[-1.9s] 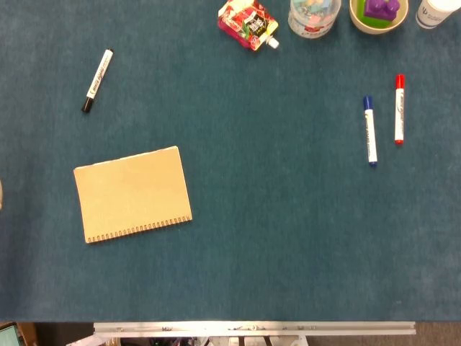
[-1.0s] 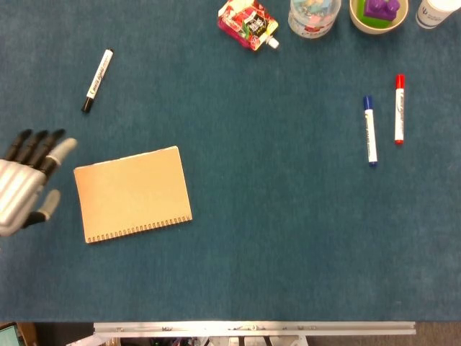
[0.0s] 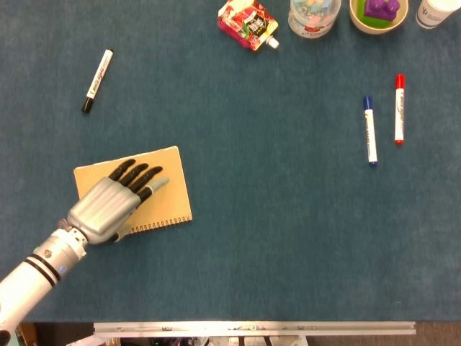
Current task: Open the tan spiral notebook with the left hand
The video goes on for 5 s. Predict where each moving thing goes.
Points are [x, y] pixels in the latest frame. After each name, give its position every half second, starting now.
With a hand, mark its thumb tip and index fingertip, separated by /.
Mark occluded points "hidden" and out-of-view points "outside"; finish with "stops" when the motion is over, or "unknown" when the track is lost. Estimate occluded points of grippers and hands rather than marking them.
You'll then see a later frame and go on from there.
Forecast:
tan spiral notebook: [133, 194] [133, 194] [133, 194] [128, 190] [118, 180] [111, 173] [110, 172] [110, 172] [110, 172] [125, 178] [148, 180]
five-fingered robot left hand: [130, 227]/[168, 180] [160, 234]/[197, 188] [171, 231]/[204, 183] [172, 220]/[201, 172] [168, 198]/[195, 148] [160, 183]/[182, 129] [119, 169]/[113, 128] [89, 178]/[73, 148] [77, 194]/[59, 170] [92, 212]/[76, 190] [124, 205]/[110, 179]

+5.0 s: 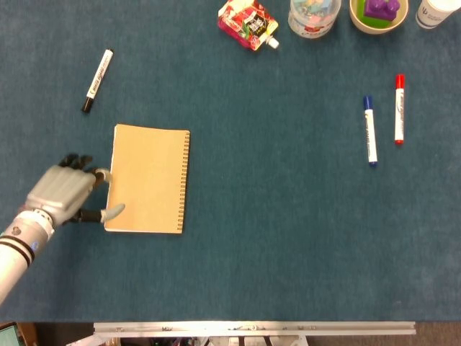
tan spiral notebook: [148, 180] [148, 180] [148, 180] [148, 180] [143, 182] [138, 185] stops
five-fingered robot left hand: [124, 205]/[110, 179] [162, 196]/[158, 159] [199, 196]/[202, 155] [212, 194]/[218, 154] [195, 189]/[196, 150] [180, 191]/[182, 150] [127, 193]/[159, 151] [91, 204]/[137, 167] [89, 203]/[135, 169] [93, 201]/[135, 166] [104, 200]/[146, 165]

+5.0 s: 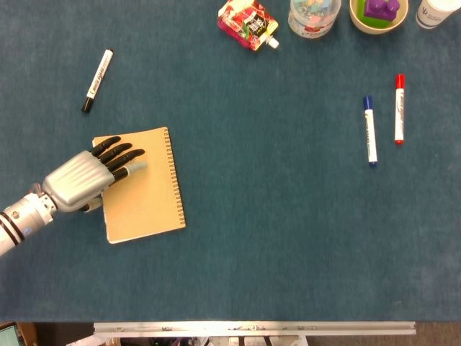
tan spiral notebook: [140, 185] [155, 177] [165, 173] [158, 174] [135, 174] [121, 175] [130, 177] [145, 181] [151, 182] stops
five-fingered robot left hand: [104, 200]/[146, 165] [122, 195]/[160, 166] [134, 190]/[164, 172] [129, 187]/[149, 176] [116, 179]/[132, 169] [137, 177]/[148, 172] [179, 186]/[192, 185] [214, 193]/[232, 188] [220, 198]/[255, 179] [140, 177]/[174, 146] [74, 159]/[98, 106]

